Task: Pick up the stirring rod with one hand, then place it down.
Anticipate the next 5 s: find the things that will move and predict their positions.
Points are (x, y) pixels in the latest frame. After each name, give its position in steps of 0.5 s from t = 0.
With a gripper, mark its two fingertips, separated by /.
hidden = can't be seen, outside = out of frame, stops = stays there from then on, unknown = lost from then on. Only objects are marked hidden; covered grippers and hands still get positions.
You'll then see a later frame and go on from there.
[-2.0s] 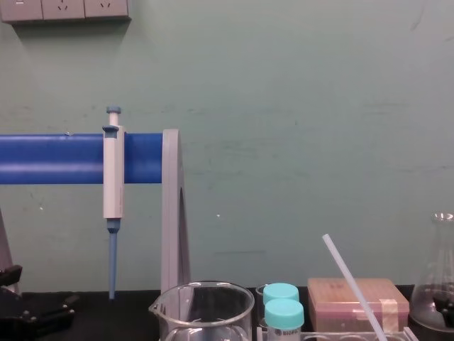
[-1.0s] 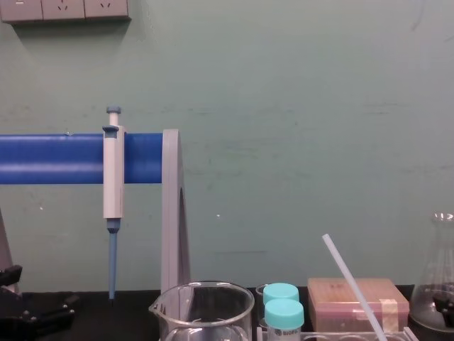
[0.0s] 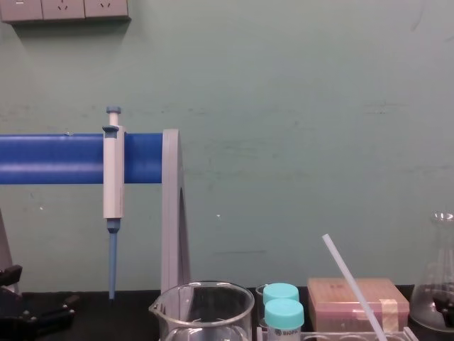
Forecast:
right gripper: (436, 302)/(453, 276) (436, 302)/(453, 276) (435, 291)/(453, 265) (416, 251)/(453, 227) (377, 243)/(418, 218) (338, 235)/(382, 208) (318, 237)/(360, 218) (312, 249)/(352, 240) (308, 263)/(346, 256) (314, 268)/(353, 262) (315, 269)/(354, 263)

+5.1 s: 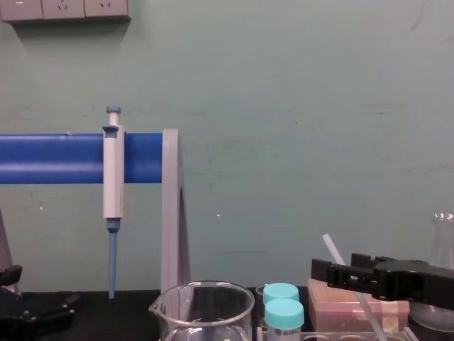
white translucent stirring rod: (372, 320) (372, 320) (372, 320) (373, 320) (377, 302) (383, 259) (392, 224) (403, 203) stops
right gripper: (315, 269)/(354, 263) (319, 268)/(348, 263) (324, 267)/(344, 264) (331, 267)/(345, 265) (338, 248)/(349, 246) (347, 201)/(358, 197) (361, 163)/(373, 158) (381, 140)/(395, 134) (386, 139)/(401, 134) stops

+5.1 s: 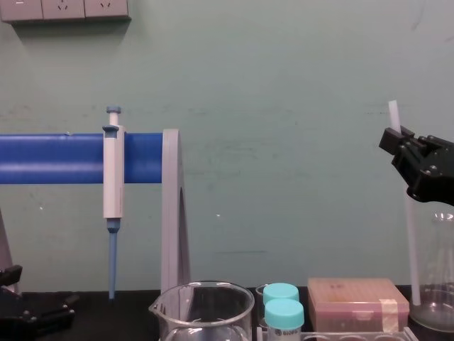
white translucent stirring rod: (406, 203) (406, 203) (406, 203) (406, 203) (406, 203) (406, 203) (398, 204) (389, 211) (382, 222) (377, 233) (377, 239)
right gripper: (384, 139)/(400, 134) (384, 139)/(400, 134) (384, 139)/(400, 134) (384, 139)/(400, 134) (384, 139)/(400, 134) (384, 139)/(400, 134) (376, 139)/(391, 134) (365, 145)/(381, 140) (358, 155)/(373, 149) (351, 164)/(367, 158) (351, 171)/(367, 166)

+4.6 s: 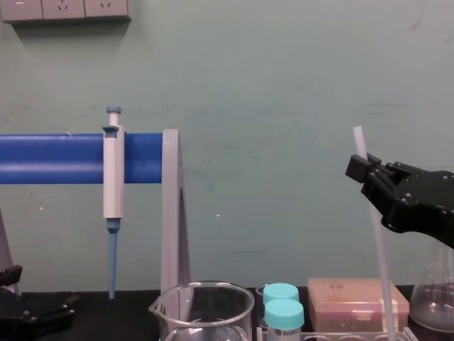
white translucent stirring rod: (377, 235) (377, 240) (382, 247) (380, 264) (379, 281) (377, 298) (375, 307) (372, 315) (371, 320) stops
right gripper: (351, 166)/(367, 161) (351, 172)/(367, 167) (355, 178)/(371, 173) (353, 197)/(368, 192) (351, 216)/(365, 211) (348, 235)/(362, 230) (343, 237)/(361, 230) (337, 238)/(359, 230) (331, 240)/(363, 228) (332, 244)/(378, 226) (369, 256)/(407, 237)

